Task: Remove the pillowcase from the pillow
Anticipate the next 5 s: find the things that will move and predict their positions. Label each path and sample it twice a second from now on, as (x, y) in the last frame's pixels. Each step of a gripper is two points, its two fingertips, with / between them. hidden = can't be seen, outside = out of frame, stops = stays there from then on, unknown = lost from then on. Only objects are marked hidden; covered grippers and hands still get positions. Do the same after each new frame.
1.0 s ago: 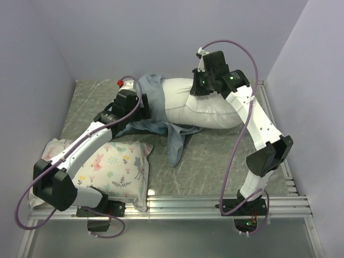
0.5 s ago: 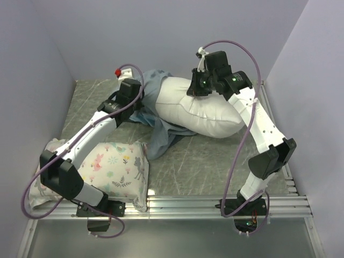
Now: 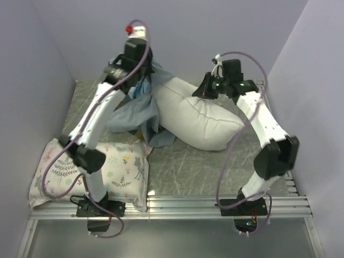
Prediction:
white pillow: (189, 109) (189, 107) (187, 106) (187, 106) (194, 105) (198, 106) (199, 109) (202, 113) (206, 116) (209, 116) (209, 116)
blue-gray pillowcase: (141, 105) (145, 103) (145, 102) (147, 102) (153, 99) (154, 99) (143, 105) (140, 111) (145, 111) (151, 113) (152, 115)
robot's left gripper: (149, 65)/(149, 65) (159, 82)/(159, 82) (164, 80)/(164, 80) (159, 78)/(166, 77) (137, 86)/(153, 83) (153, 92)/(154, 92) (122, 86)/(122, 86) (123, 88)/(123, 88) (119, 88)/(131, 81) (139, 106)/(155, 102) (151, 110)/(151, 110)
robot's right gripper: (193, 95)/(193, 95) (199, 78)/(212, 82) (168, 106)/(185, 104) (176, 107)/(176, 107) (183, 104)/(183, 104) (185, 107)/(185, 107) (192, 109)/(192, 109) (202, 110)/(202, 110) (208, 108)/(208, 108) (206, 97)/(220, 99) (176, 115)/(191, 111)

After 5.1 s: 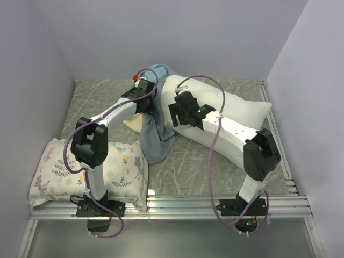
white pillow: (210, 116) (206, 112) (201, 109) (203, 114) (204, 114) (205, 113) (207, 112) (210, 111) (213, 103) (205, 127) (203, 131)
blue-gray pillowcase: (153, 115) (148, 113) (141, 112) (141, 111) (144, 114) (143, 111) (138, 108) stops
robot's left gripper: (150, 109)/(150, 109) (145, 104)/(145, 104) (129, 103)/(129, 103) (124, 93)/(134, 89) (150, 112)/(164, 111) (144, 112)/(144, 112) (125, 114)/(125, 114) (110, 110)/(110, 110) (109, 111)/(109, 111) (112, 109)/(112, 109) (122, 102)/(132, 98)
robot's right gripper: (176, 121)/(191, 117) (193, 110)/(193, 110) (197, 105)/(197, 105) (198, 107)/(198, 107) (196, 107)/(196, 107) (198, 103)/(198, 103) (211, 99)/(211, 99) (221, 87)/(221, 87) (228, 78)/(228, 78) (200, 100)/(200, 100) (184, 108)/(192, 110)

